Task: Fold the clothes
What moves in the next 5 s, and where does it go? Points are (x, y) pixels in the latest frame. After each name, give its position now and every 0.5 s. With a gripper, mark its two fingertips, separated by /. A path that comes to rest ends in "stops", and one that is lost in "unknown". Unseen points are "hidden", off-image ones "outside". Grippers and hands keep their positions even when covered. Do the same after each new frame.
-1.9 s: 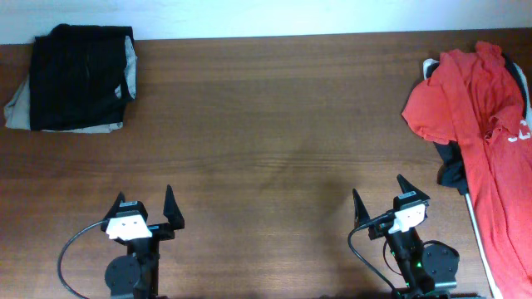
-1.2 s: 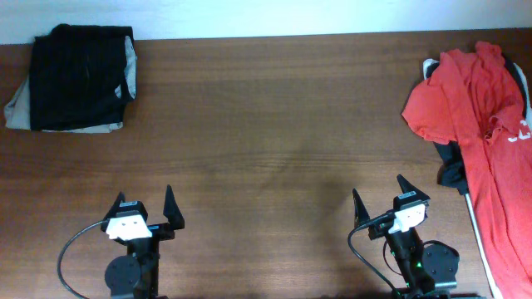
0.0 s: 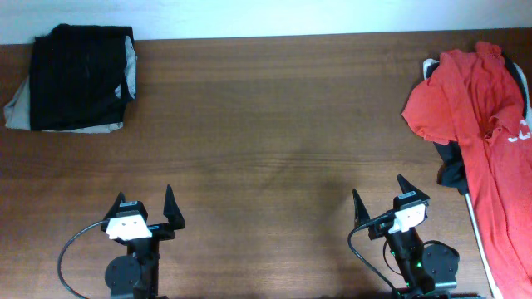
red T-shirt: (490, 141) (490, 141) (490, 141) (490, 141) (490, 141) (490, 141) (454, 149) (342, 174) (318, 176) stops
robot's left gripper: (124, 194)/(168, 188) (124, 194)/(168, 188) (124, 194)/(168, 188) (123, 195)/(167, 188) (123, 195)/(167, 188) (123, 195)/(167, 188) (123, 195)/(167, 188) (123, 195)/(167, 188) (123, 195)/(167, 188) (162, 152)/(206, 178) (312, 118)/(347, 139)
robot's right gripper: (355, 190)/(397, 176) (355, 190)/(397, 176) (344, 198)/(382, 178) (350, 169)/(395, 135) (487, 98)/(530, 109) (485, 133)/(497, 137) (459, 55)/(460, 55) (199, 143)/(233, 114) (286, 102)/(326, 97) (488, 90)/(529, 118) (488, 90)/(529, 118)

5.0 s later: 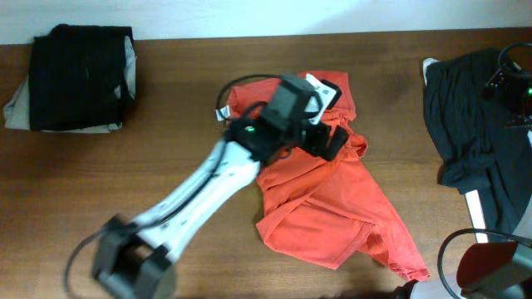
red T-shirt: (318, 176) (318, 176) (317, 176) (286, 167) (242, 154) (242, 153) (243, 148) (247, 144) (229, 160) (206, 181) (196, 199)
robot's left gripper: (312, 118)/(347, 139) (334, 143)/(363, 164) (342, 145)/(353, 154) (174, 57)/(174, 57) (81, 120)/(81, 120) (82, 123)/(82, 123) (78, 123)/(78, 123) (113, 145)/(113, 145) (114, 145)/(114, 145) (89, 129)/(89, 129) (31, 158)/(31, 158)
robot's right gripper: (488, 90)/(529, 118) (488, 90)/(529, 118) (488, 90)/(529, 118) (488, 90)/(529, 118) (335, 142)/(365, 137) (250, 248)/(264, 226) (262, 171)/(262, 171) (294, 133)/(319, 128) (283, 152)/(295, 144) (311, 107)/(311, 106) (356, 127)/(356, 127)

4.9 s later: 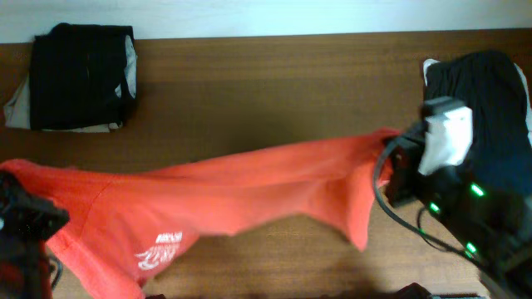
red T-shirt: (187, 198) (230, 207) (243, 179) (248, 145) (242, 141) (241, 140) (241, 140) (279, 135) (288, 133) (297, 131) (297, 133)
robot's left gripper: (15, 182)/(15, 182) (92, 140)/(92, 140) outside (143, 61)/(178, 48) (121, 166)/(172, 149) (199, 240)/(229, 233) (197, 241)/(228, 235) (203, 230)/(233, 224) (222, 214)/(244, 214) (216, 177)/(242, 179) (227, 208)/(250, 209)
robot's right gripper: (384, 135)/(384, 135) (330, 123)/(330, 122) (485, 97)/(486, 97) (387, 68)/(427, 77) (381, 132)/(422, 147) (340, 190)/(366, 200) (350, 203)/(361, 207) (450, 160)/(453, 162) (422, 151)/(440, 165) stops

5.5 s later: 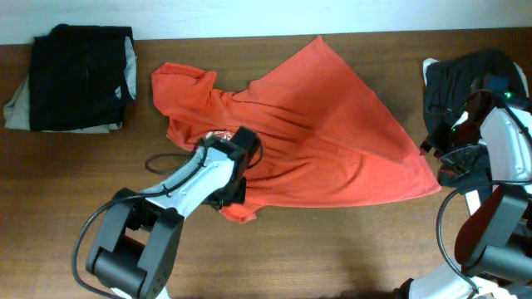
red T-shirt: (298, 135) (284, 148) (271, 160) (257, 166) (248, 167) (248, 167) (262, 164) (285, 157) stops
robot's left gripper: (219, 202)/(219, 202) (188, 270)/(188, 270) (176, 184)/(178, 183) (142, 172)/(143, 171) (127, 155)/(130, 153) (159, 157)/(196, 143) (160, 167)/(197, 153) (160, 157)/(197, 145) (127, 215)/(175, 199) (186, 253)/(210, 239) (192, 251)/(192, 251)
robot's right gripper: (421, 153)/(440, 167) (398, 149)/(418, 161) (384, 164)/(385, 164) (377, 190)/(377, 190) (405, 182)/(406, 183) (332, 112)/(332, 112) (325, 96)/(325, 96) (391, 108)/(406, 111) (412, 75)/(462, 92) (427, 163)/(462, 193) (394, 216)/(416, 248)

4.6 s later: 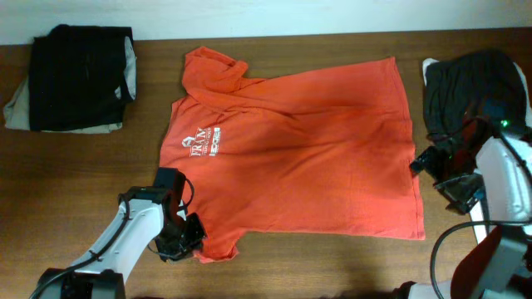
red T-shirt: (290, 155) (288, 156) (292, 145) (291, 134) (291, 132) stops
robot's left gripper: (191, 254)/(204, 246) (192, 251)/(192, 251) (186, 167)/(186, 167) (167, 153)/(200, 138) (186, 180)/(217, 166) (149, 186)/(180, 168) (137, 193)/(167, 172) (138, 194)/(168, 172) (139, 194)/(168, 172) (138, 157)/(156, 144) (197, 174)/(197, 174)
robot's right gripper: (415, 177)/(447, 207) (402, 222)/(411, 236) (405, 180)/(405, 180) (388, 139)/(414, 161) (364, 162)/(379, 171) (374, 166)/(392, 176) (403, 162)/(415, 169) (412, 156)/(417, 159) (415, 154)/(415, 154) (409, 122)/(436, 138) (392, 150)/(402, 155)

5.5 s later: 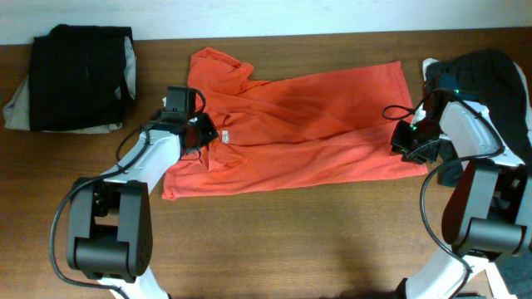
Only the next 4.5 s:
red T-shirt: (295, 132) (295, 132) (295, 132) (295, 132) (295, 132) (289, 145) stops
robot's left gripper: (205, 134)/(205, 134) (195, 145)/(201, 142) (210, 162)/(224, 157) (217, 116)/(228, 113) (203, 159)/(203, 159) (166, 193)/(166, 193) (193, 65)/(227, 61) (226, 73)/(250, 79) (235, 76)/(236, 77) (235, 77)/(235, 77)
robot's right gripper: (391, 154)/(401, 159) (391, 153)/(401, 158) (391, 154)/(401, 159) (392, 155)/(402, 159) (392, 167)/(392, 167) (414, 194)/(414, 194) (394, 90)/(431, 102) (397, 85)/(431, 95) (365, 81)/(395, 83) (389, 79)/(392, 80)

